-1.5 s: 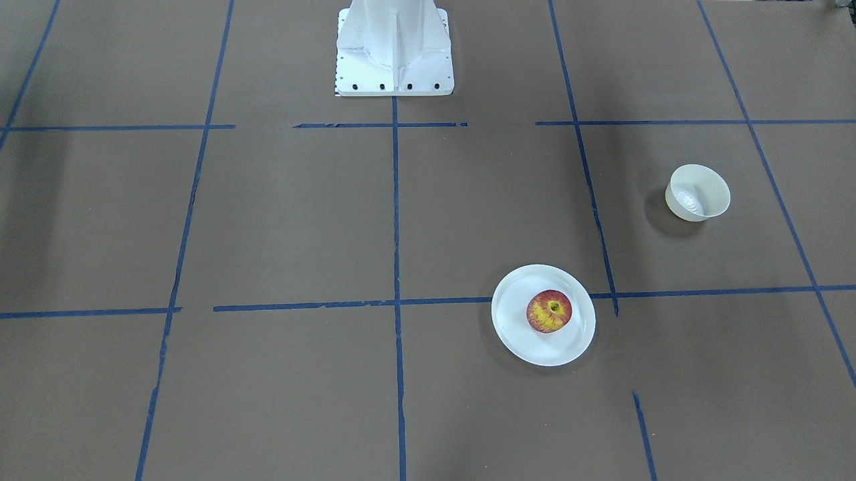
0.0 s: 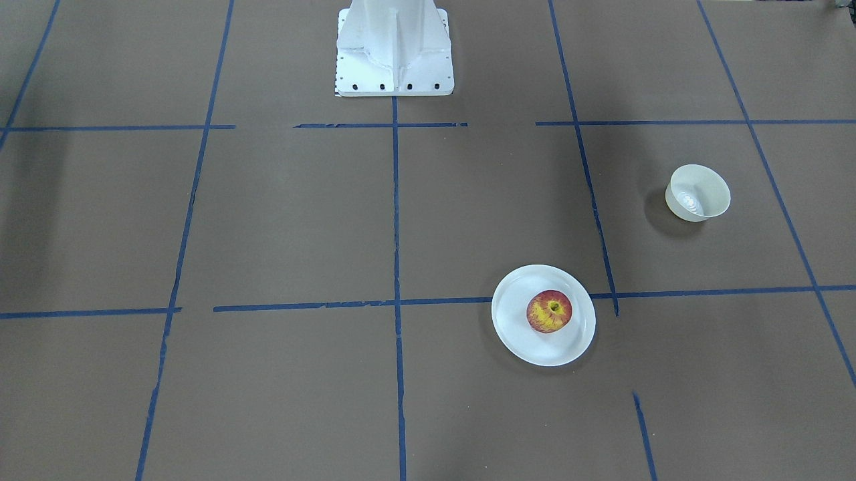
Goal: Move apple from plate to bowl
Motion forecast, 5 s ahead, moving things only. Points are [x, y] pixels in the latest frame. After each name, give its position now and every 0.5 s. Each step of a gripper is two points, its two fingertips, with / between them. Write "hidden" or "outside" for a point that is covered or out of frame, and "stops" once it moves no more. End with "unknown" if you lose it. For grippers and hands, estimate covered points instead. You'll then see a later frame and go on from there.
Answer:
red and yellow apple: [548, 311] [548, 311] [548, 311] [548, 311] [548, 311] [549, 311] [575, 284] [602, 256] [631, 230] [668, 211] [705, 191]
robot's left gripper: outside/[813, 196] [674, 231]/[626, 230] [596, 256]/[548, 259] [582, 292]/[536, 300] [575, 302]/[531, 312] [568, 309]/[525, 318] [559, 309]/[526, 316] [575, 299]/[541, 306] [648, 223]/[612, 223] [720, 180]/[688, 177] [723, 191]/[692, 189]

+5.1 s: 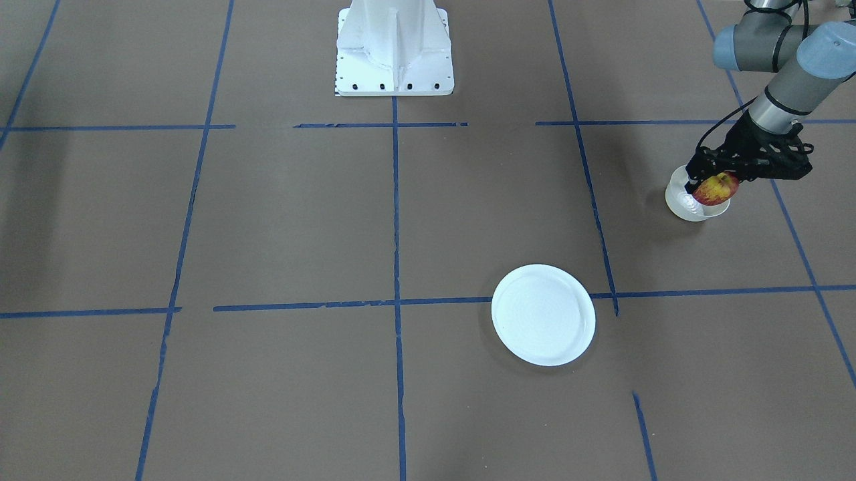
red and yellow apple: [714, 186] [706, 187] [698, 189] stops
robot's left gripper: [720, 194]/[690, 193] [714, 196]/[684, 195] [715, 194]/[680, 192] [727, 168]/[692, 164] [814, 152]/[772, 146] outside outside outside outside outside outside

